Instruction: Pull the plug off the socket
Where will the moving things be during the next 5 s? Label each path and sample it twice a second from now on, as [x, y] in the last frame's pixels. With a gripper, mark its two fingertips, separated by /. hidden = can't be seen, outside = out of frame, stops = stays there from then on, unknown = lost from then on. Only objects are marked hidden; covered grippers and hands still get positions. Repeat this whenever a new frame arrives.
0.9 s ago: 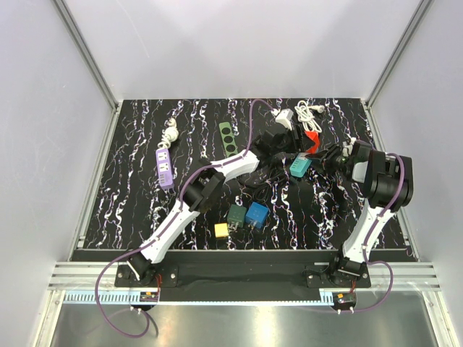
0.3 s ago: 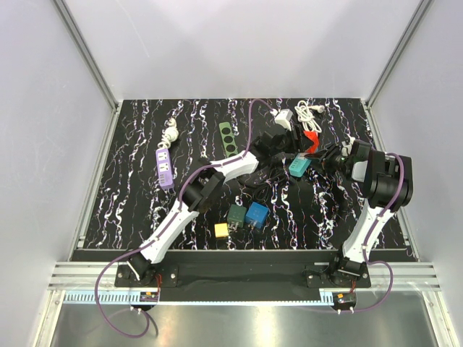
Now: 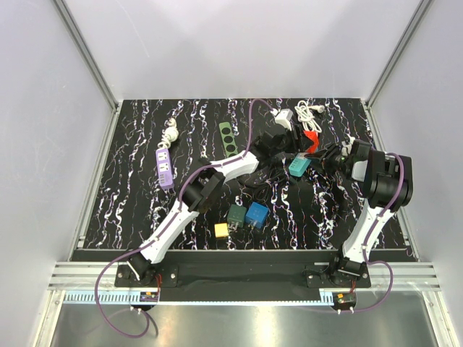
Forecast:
red cube plug: [310, 142] [308, 141] [309, 139] [308, 137] [298, 114] [288, 119] [253, 159] [220, 197] [205, 218] [201, 221] [200, 217]
robot's left gripper: [299, 142]/[312, 142] [297, 141]/[309, 141] [298, 138]/[310, 137] [297, 136]/[309, 134] [288, 105]/[299, 101] [282, 122]/[296, 123] [246, 148]/[260, 153] [206, 191]/[222, 193] [195, 219]/[211, 220] [191, 217]/[207, 218] [188, 207]/[210, 210]
robot's right gripper: [306, 157]/[307, 162] [304, 157]/[306, 162] [306, 155]/[307, 160] [305, 153]/[307, 159] [305, 155]/[307, 160] [306, 154]/[309, 159] [302, 149]/[305, 154] [303, 145]/[315, 157] stops

